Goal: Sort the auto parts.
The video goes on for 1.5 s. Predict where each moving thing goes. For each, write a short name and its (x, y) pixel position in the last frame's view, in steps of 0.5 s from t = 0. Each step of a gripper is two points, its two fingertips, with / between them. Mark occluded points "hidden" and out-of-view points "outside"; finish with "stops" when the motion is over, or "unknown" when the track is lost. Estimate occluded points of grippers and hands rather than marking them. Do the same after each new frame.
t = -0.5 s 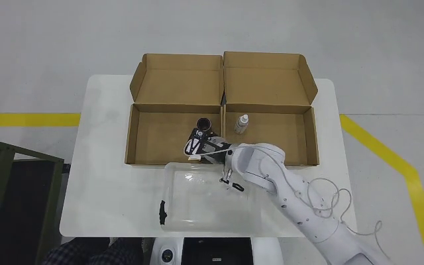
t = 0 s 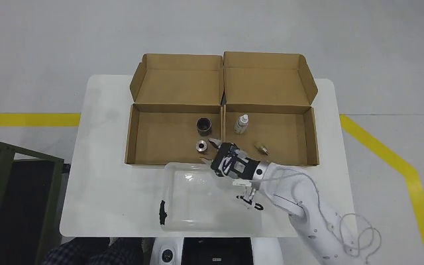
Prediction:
right gripper: (209, 139)/(200, 158) (263, 142)/(249, 160) (293, 148)/(268, 169) (324, 153)/(288, 177)

